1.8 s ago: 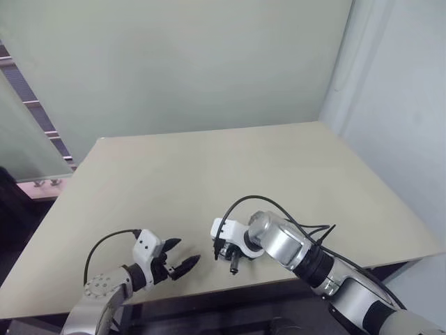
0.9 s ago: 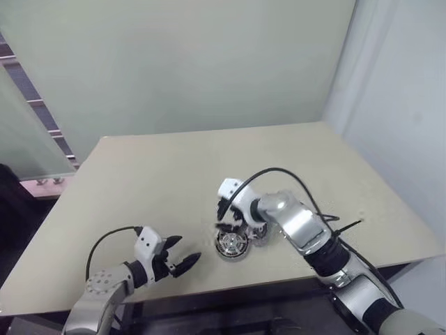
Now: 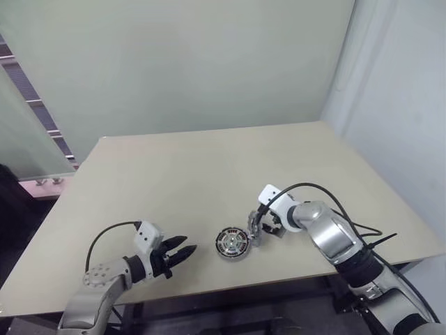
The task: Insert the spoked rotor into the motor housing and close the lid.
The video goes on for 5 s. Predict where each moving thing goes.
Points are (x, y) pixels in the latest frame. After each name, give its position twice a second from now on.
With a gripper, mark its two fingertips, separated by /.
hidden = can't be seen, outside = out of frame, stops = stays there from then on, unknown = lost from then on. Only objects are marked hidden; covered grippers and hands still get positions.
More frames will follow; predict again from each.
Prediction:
gray housing lid: (254, 228) (233, 241) (233, 243) (233, 243) (233, 243) (233, 240) (233, 241) (233, 241) (233, 241) stops
left gripper: (187, 237)/(197, 245) (190, 241)/(192, 243) (190, 241)/(192, 244) (191, 241)/(192, 244) (190, 244)/(192, 246) (191, 241)/(193, 244) (193, 242)/(195, 244) (195, 242)/(196, 244) stops
right gripper: (263, 217)/(259, 226) (242, 221)/(235, 235) (239, 221)/(225, 236) (238, 226)/(229, 251) (234, 230)/(228, 253) (236, 226)/(227, 246) (236, 229)/(227, 249) (234, 229)/(227, 248) (232, 229)/(226, 247) (232, 229)/(224, 246) (231, 228)/(222, 246)

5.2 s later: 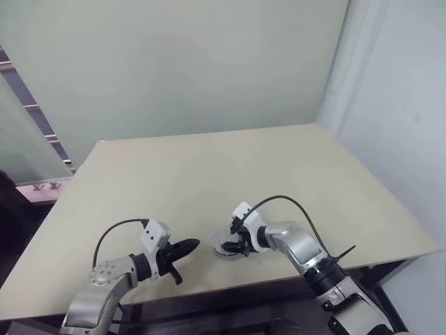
left gripper: (198, 240)/(200, 242) (202, 238)/(204, 240) (207, 241)/(208, 244) (211, 245)/(212, 247) (214, 247)/(215, 249) (211, 244)/(213, 246) (202, 233)/(204, 235) (209, 234)/(211, 236) (224, 238)/(226, 241) stops
right gripper: (231, 228)/(221, 246) (228, 229)/(221, 246) (226, 229)/(221, 247) (229, 229)/(223, 247) (232, 229)/(225, 247) (234, 230)/(227, 248) (232, 230)/(224, 248) (232, 230)/(225, 248) (232, 230)/(226, 248) (234, 226)/(230, 238) (236, 223)/(235, 229)

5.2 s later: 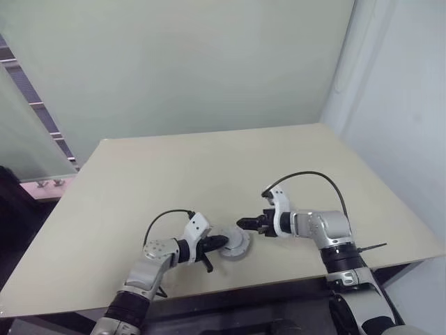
gray round motor housing: (233, 244) (231, 244) (228, 244) (225, 243) (224, 242) (219, 241) (216, 234) (216, 227) (213, 225) (210, 223) (189, 214)
gray housing lid: (233, 241) (231, 241) (228, 241) (225, 240) (223, 239) (218, 237) (215, 230) (216, 224) (213, 222) (210, 220) (189, 211)
left gripper: (227, 237)/(229, 240) (227, 238)/(228, 240) (226, 238)/(227, 241) (218, 232)/(222, 236) (185, 225)/(198, 225) (177, 225)/(186, 224) (192, 227)/(193, 230) (199, 225)/(200, 231) (201, 219)/(202, 228) (203, 213)/(204, 225) (185, 202)/(185, 215)
right gripper: (237, 222)/(237, 225) (238, 230)/(241, 235) (234, 236)/(242, 245) (234, 235)/(238, 242) (233, 234)/(237, 241) (229, 234)/(232, 241) (228, 228)/(231, 237) (227, 223)/(231, 232) (223, 220)/(228, 230) (219, 217)/(225, 228) (221, 213)/(224, 220)

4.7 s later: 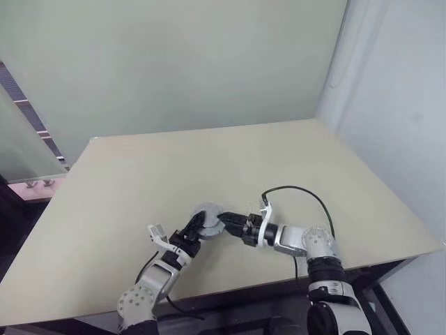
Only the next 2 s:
gray round motor housing: (208, 222) (176, 208) (150, 213) (143, 221) (138, 230)
gray housing lid: (208, 219) (176, 205) (149, 211) (143, 219) (138, 227)
left gripper: (204, 211)/(205, 223) (171, 197)/(171, 210) (151, 203)/(148, 215) (145, 205)/(137, 217) (139, 202)/(112, 208)
right gripper: (217, 216)/(224, 228) (223, 211)/(224, 214) (229, 208)/(216, 226) (229, 209)/(214, 230) (235, 205)/(219, 225)

